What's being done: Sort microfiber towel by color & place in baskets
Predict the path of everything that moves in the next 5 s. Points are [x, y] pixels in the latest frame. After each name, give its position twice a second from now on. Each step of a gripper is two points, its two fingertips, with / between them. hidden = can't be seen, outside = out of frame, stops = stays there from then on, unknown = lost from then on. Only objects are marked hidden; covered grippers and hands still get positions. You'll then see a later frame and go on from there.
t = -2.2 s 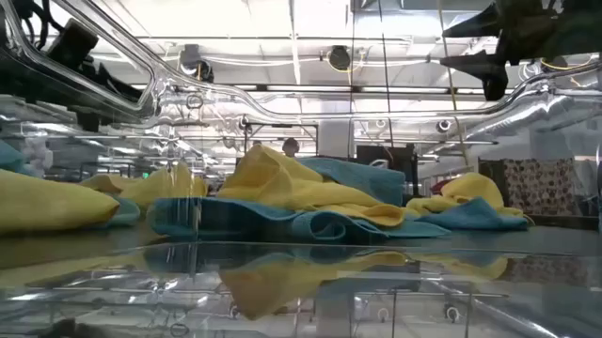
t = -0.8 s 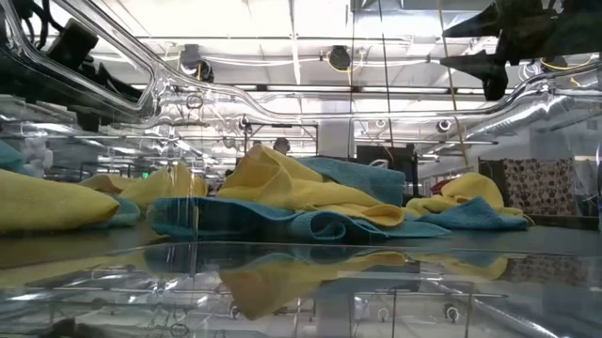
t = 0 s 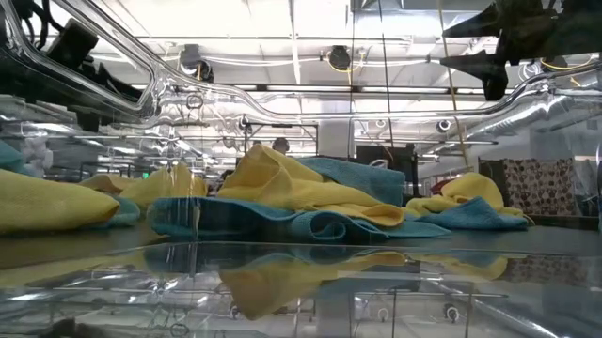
robot's right gripper: [441, 33]/[439, 58] [441, 33]/[439, 58] [441, 33]/[439, 58] [441, 33]/[439, 58] [441, 33]/[439, 58] [441, 33]/[439, 58] [441, 34]/[439, 59] [441, 33]/[439, 58] [441, 33]/[439, 58] [442, 23]/[439, 49] outside/[425, 22]

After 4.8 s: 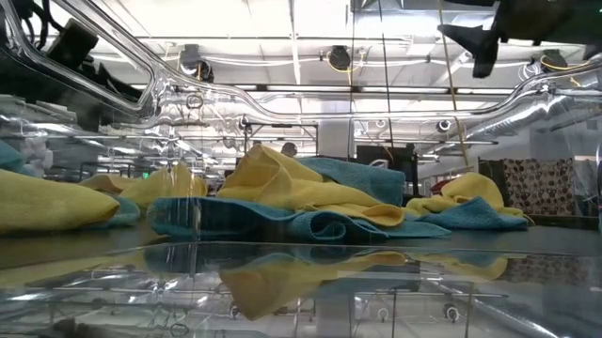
teal microfiber towel: [346, 183] [346, 183] [346, 183] [346, 183] [346, 184] [346, 186] [339, 173] [321, 88] [321, 92] [344, 161] [342, 164]
yellow microfiber towel: [299, 188] [299, 188] [299, 188] [299, 188] [299, 188] [299, 188] [297, 186] [289, 106] [328, 149] [343, 205] [343, 207]
robot's right gripper: outside/[435, 24] [397, 1]/[395, 22] [416, 85]/[416, 88] [409, 106]/[406, 112] [352, 135]/[346, 136] [345, 189]/[339, 184] [341, 179]/[341, 179] [325, 44]/[325, 44] [331, 49]/[330, 51] [334, 106]/[332, 107] [356, 155]/[338, 157]

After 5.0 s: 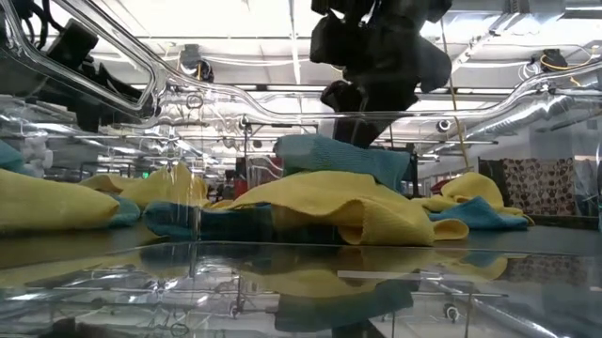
teal microfiber towel: [342, 164] [341, 162] [342, 162] [339, 163] [334, 149] [323, 117] [311, 86] [325, 155] [321, 182] stops
robot's right gripper: [356, 155]/[338, 157] [348, 151]/[348, 151] [352, 138]/[338, 139] [348, 160]/[340, 158] [351, 153]/[350, 153] [325, 45]/[325, 45] [325, 35]/[325, 35] [326, 113]/[326, 113] [321, 158]/[321, 158] [321, 162]/[322, 162] [321, 130]/[323, 130]

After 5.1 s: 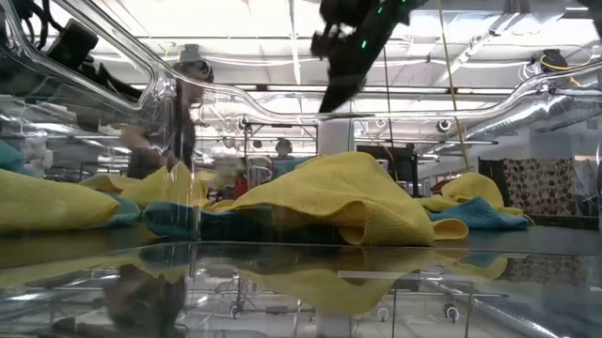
yellow microfiber towel: [343, 198] [343, 198] [343, 198] [343, 198] [346, 199] [329, 127] [322, 33] hidden hidden [386, 160] [391, 163]
robot's right gripper: [321, 113]/[323, 114] [360, 12]/[342, 33] [378, 101]/[348, 108] [377, 176]/[356, 173] [376, 186]/[375, 186] [343, 21]/[343, 22] outside outside outside outside outside

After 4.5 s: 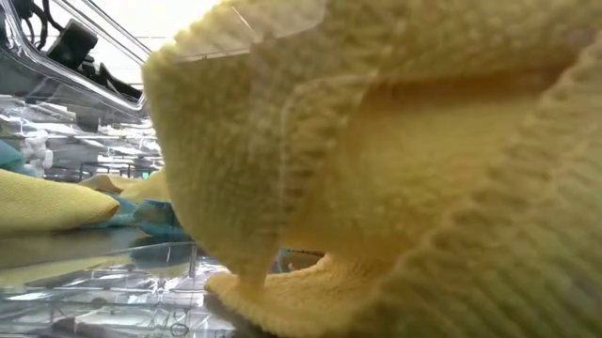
yellow microfiber towel: [386, 160] [391, 163] [396, 166] [400, 169] [400, 169] [400, 169] [400, 169] [400, 169] [405, 171] [414, 173] [415, 174]
teal microfiber towel: [284, 222] [284, 222] [284, 222] [285, 221] [287, 218] [289, 215] [293, 199] hidden hidden hidden hidden
robot's left gripper: [150, 96]/[156, 108] [150, 96]/[156, 108] [150, 95]/[156, 108] [150, 95]/[156, 108] [156, 91]/[158, 95] [156, 92]/[158, 90] [156, 91]/[158, 88] [157, 93]/[158, 91] stops
robot's right gripper: outside outside outside [317, 104]/[294, 110] [310, 210]/[293, 206] [305, 235]/[298, 232] [295, 176]/[294, 176] [304, 98]/[304, 98] [330, 118]/[329, 118] [322, 169]/[322, 169] [323, 199]/[322, 199]

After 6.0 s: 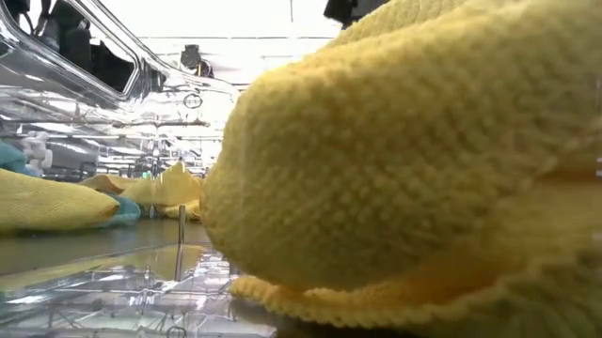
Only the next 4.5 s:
yellow microfiber towel: [175, 192] [175, 192] [175, 192] [175, 195] [177, 197] [196, 160] [240, 78] [247, 27] [198, 8] [259, 28]
robot's left gripper: [156, 83]/[160, 75] [167, 57]/[174, 53] [181, 109]/[194, 114] [165, 168]/[180, 175] [174, 194]/[177, 196] [207, 141]/[207, 141] [232, 10]/[232, 10] outside outside outside
robot's right gripper: [327, 74]/[322, 80] outside/[355, 15] outside/[377, 5] outside outside outside outside/[407, 3] [438, 5]/[416, 23] [440, 13]/[420, 27] [443, 14]/[422, 28]

